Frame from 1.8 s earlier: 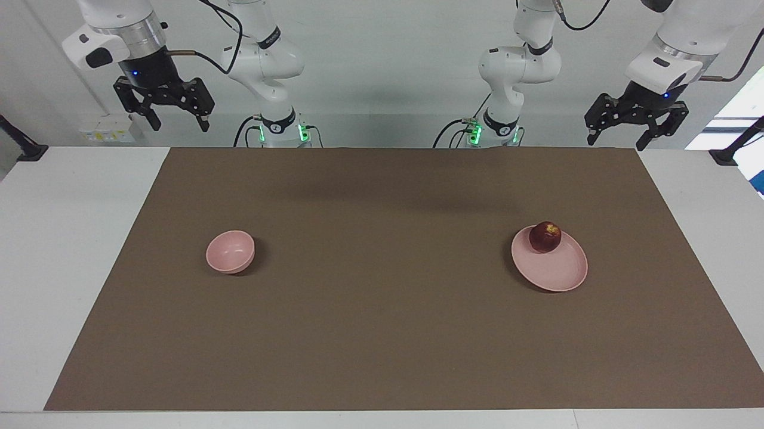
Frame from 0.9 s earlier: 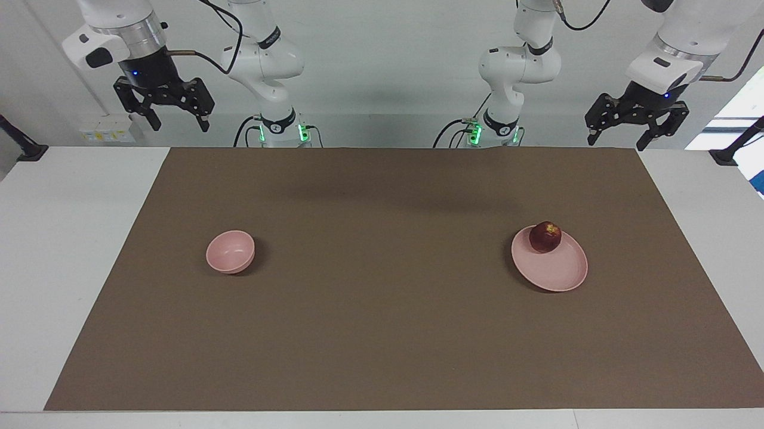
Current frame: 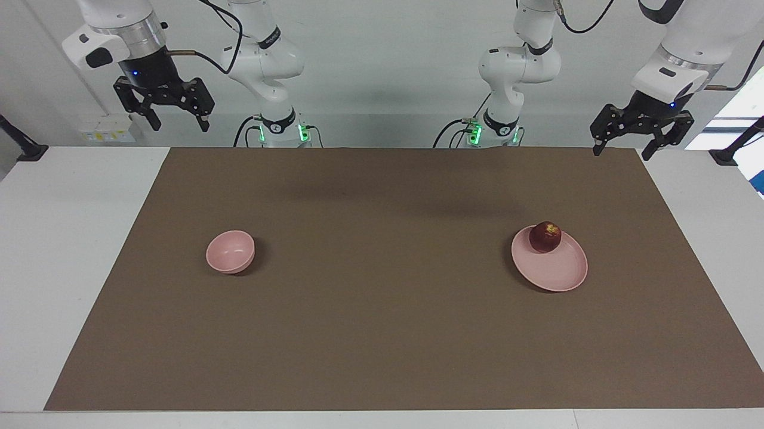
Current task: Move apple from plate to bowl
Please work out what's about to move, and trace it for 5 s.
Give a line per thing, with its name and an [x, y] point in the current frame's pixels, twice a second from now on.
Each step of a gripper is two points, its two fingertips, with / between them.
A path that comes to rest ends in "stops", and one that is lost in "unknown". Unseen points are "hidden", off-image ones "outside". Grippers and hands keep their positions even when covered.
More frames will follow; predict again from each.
red apple: [546, 236] [546, 236] [546, 236] [546, 236] [545, 236] [541, 237] [510, 232] [440, 209] [384, 191] [374, 182] [370, 178]
robot's left gripper: [598, 153]/[644, 157] [586, 189]/[628, 192] [557, 216]/[594, 220] [534, 228]/[567, 232] [531, 237]/[562, 240] [533, 240]/[558, 243] [504, 230]/[529, 235] [433, 206]/[454, 215] [379, 183]/[397, 197] [369, 172]/[386, 188] [365, 167]/[382, 184]
robot's right gripper: [158, 127]/[204, 128] [158, 127]/[204, 128] [158, 127]/[204, 128] [159, 127]/[204, 128] [166, 140]/[210, 141] [167, 141]/[211, 142] [197, 145]/[238, 145] [271, 146]/[299, 154] [303, 156]/[315, 175] [326, 168]/[338, 190] [341, 171]/[352, 194]

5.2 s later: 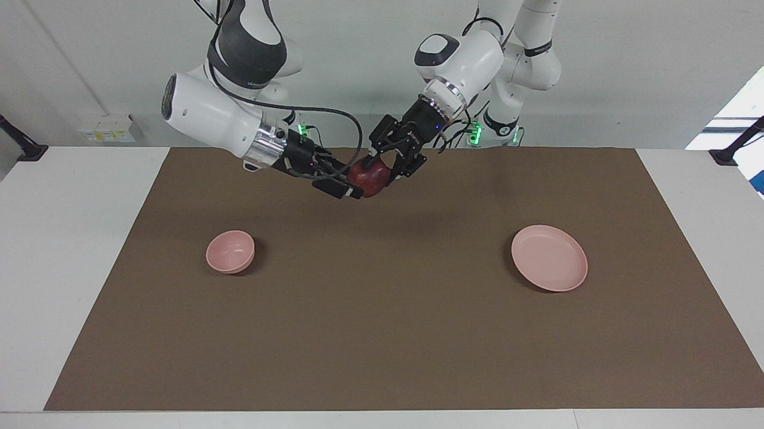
red apple: [370, 178] [373, 178] [374, 178] [373, 179] [369, 181] [356, 185] [303, 196] [258, 221] [226, 241] [226, 250] [227, 252]
robot's left gripper: [365, 167]/[382, 184] [366, 167]/[383, 184] [367, 168]/[384, 184] [366, 166]/[385, 184] [361, 156]/[383, 180] [379, 174]/[400, 194] [452, 205]/[484, 217] [525, 173]/[567, 179] [561, 134]/[606, 138] [574, 129]/[618, 131] [591, 122]/[634, 123]
robot's right gripper: [349, 172]/[360, 193] [362, 170]/[375, 190] [371, 171]/[384, 187] [371, 171]/[383, 187] [368, 173]/[379, 190] [356, 179]/[368, 195] [301, 190]/[314, 204] [250, 217]/[273, 224] [216, 238]/[242, 240] [216, 244]/[241, 247] [217, 246]/[242, 249]

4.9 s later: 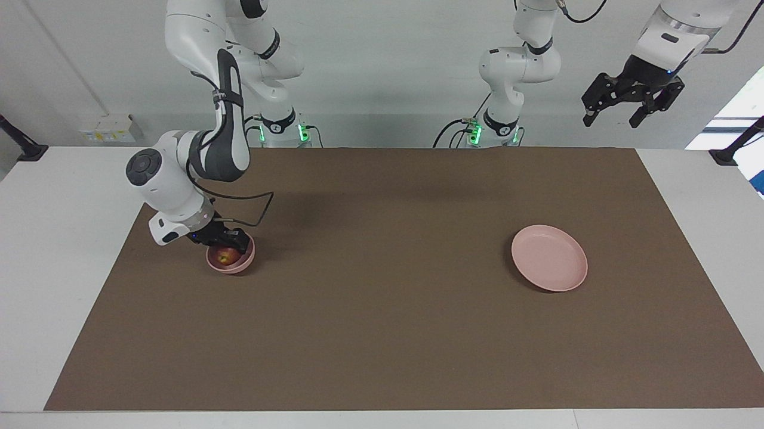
robot's right gripper: [217, 246]/[242, 249] [217, 247]/[242, 250] [217, 247]/[242, 250] [216, 247]/[243, 250] [214, 246]/[244, 250] [207, 244]/[240, 246] [201, 217]/[237, 220] [191, 165]/[232, 169] [169, 135]/[214, 139] [166, 135]/[210, 138] [164, 128]/[208, 131]

